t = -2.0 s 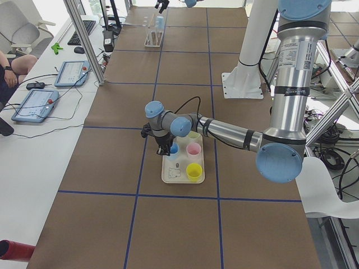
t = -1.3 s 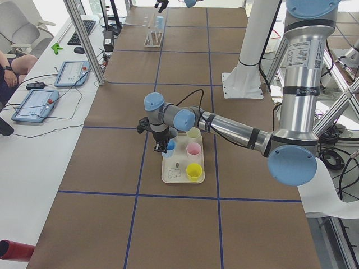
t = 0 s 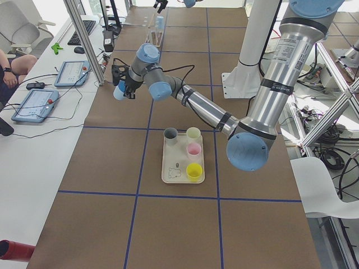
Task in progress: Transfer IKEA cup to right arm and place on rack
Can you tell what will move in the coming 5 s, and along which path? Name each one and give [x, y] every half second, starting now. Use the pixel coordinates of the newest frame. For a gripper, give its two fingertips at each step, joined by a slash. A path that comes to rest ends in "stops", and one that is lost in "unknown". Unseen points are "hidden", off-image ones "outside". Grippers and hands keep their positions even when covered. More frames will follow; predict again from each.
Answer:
blue cup: [120, 91] [137, 71] [143, 64] [147, 59] [152, 52] [157, 44] [162, 36] [164, 35] [166, 34] stops
robot's left gripper: [125, 97]/[125, 96] [142, 76]/[142, 76] [151, 66]/[151, 65] [154, 63]/[154, 63] [163, 51]/[163, 51] [166, 43]/[166, 42] [168, 40]/[168, 40] [172, 39]/[171, 38] stops
robot's right gripper: [154, 8]/[158, 13] [152, 11]/[156, 17] [153, 17]/[157, 26] [159, 24]/[162, 35] [160, 25]/[163, 36] [159, 23]/[162, 35] [160, 24]/[163, 36] stops

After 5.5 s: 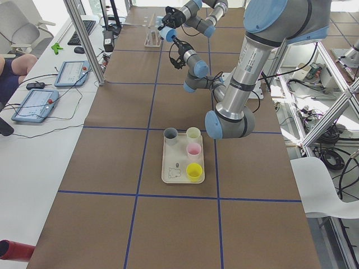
blue cup: [168, 34] [159, 27] [151, 20] [147, 15] [144, 11] [144, 10] [144, 8] [144, 6] [145, 9] [146, 13] [147, 16]
robot's left gripper: [174, 37]/[173, 37] [177, 41]/[171, 34] [177, 43]/[169, 34] [172, 47]/[166, 36] [167, 57]/[162, 43] [167, 65]/[163, 49] [167, 67]/[163, 51] stops
robot's right gripper: [158, 30]/[161, 38] [157, 30]/[159, 38] [145, 18]/[148, 27] [132, 7]/[135, 13] [136, 8]/[137, 9] [142, 5]/[142, 2] [138, 3]/outside [136, 4]/outside [137, 8]/[139, 4] [139, 11]/[141, 7] [139, 13]/[141, 8]

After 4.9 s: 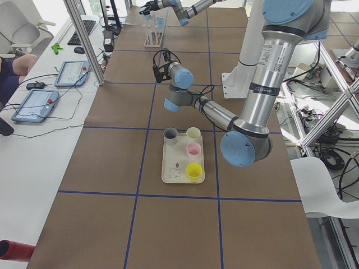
robot's left gripper: [168, 68]/[164, 53] [168, 68]/[164, 53] [163, 72]/[161, 56] [155, 89]/[156, 72] [149, 100]/[152, 82] [137, 111]/[143, 96] [148, 137]/[157, 124] [160, 141]/[169, 129] [166, 142]/[174, 131] [168, 142]/[173, 134] [167, 142]/[171, 137]
robot's right gripper: [139, 13]/[141, 8] [140, 14]/[142, 7] [138, 5]/outside outside outside [146, 1]/[148, 3] [147, 3]/[149, 6] [148, 5]/[150, 8] stops

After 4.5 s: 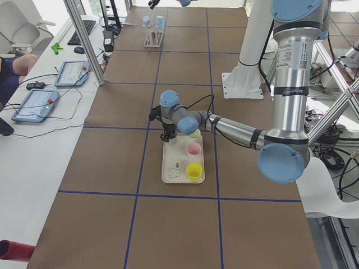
grey cup: [171, 136] [171, 136] [163, 132] [154, 126] [145, 121] [132, 87] [135, 70] [139, 53] [143, 41] [147, 36] [151, 31]
robot's left gripper: [168, 142]/[173, 135] [167, 142]/[171, 137] [168, 141]/[170, 139] [165, 138]/[166, 138] [145, 128]/[146, 128] [133, 93]/[133, 92] [140, 69]/[140, 69] [146, 55]/[146, 54] [146, 44]/[146, 43] [153, 36]/[153, 35] [156, 35]/[156, 34]
robot's right gripper: [149, 6]/[151, 9] [149, 6]/[151, 10] [149, 6]/[151, 9] [149, 5]/[151, 9] [150, 6]/[152, 10] [151, 9]/[153, 13] [149, 9]/[152, 15] [148, 10]/[152, 19] [154, 13]/[158, 26] [156, 16]/[159, 29] [155, 17]/[158, 30]

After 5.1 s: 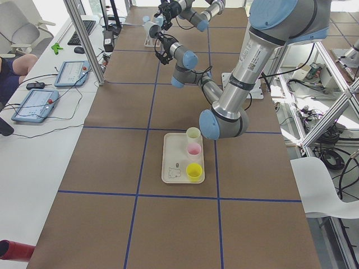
grey cup: [152, 30] [156, 28] [159, 27] [162, 27] [162, 27] [163, 27] [163, 27] [163, 27] [160, 22] [157, 15] [153, 8]
robot's left gripper: [157, 34]/[157, 34] [160, 32]/[160, 32] [162, 31]/[162, 31] [164, 31]/[164, 31] [165, 31]/[164, 31] [165, 31]/[165, 31] [166, 31]/[165, 31] [166, 31]/[166, 31] [169, 33]/[165, 27] [171, 35]/[164, 24] [171, 36]/[165, 24]
robot's right gripper: [155, 17]/[158, 30] [155, 19]/[158, 31] [155, 20]/[158, 32] [155, 20]/[158, 32] [155, 20]/[158, 32] [155, 20]/[158, 33] [155, 20]/[158, 33] [155, 21]/[158, 32] [154, 23]/[157, 32] [151, 18]/[154, 27] [144, 5]/[147, 13]

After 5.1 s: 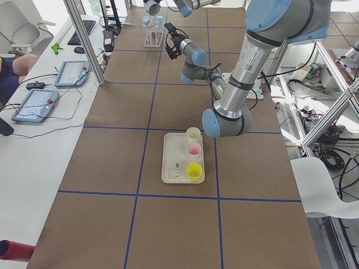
grey cup: [152, 7] [155, 7] [157, 6] [160, 7] [160, 12] [159, 17] [159, 20] [159, 22] stops
robot's left gripper: [171, 37]/[166, 25] [167, 49]/[163, 35] [164, 63]/[161, 48] [164, 69]/[162, 54] stops
robot's right gripper: [144, 2]/[146, 10] outside/[149, 3] outside [154, 4]/[156, 1] [156, 13]/[157, 9] [155, 15]/[156, 11] [153, 17]/[154, 13] stops

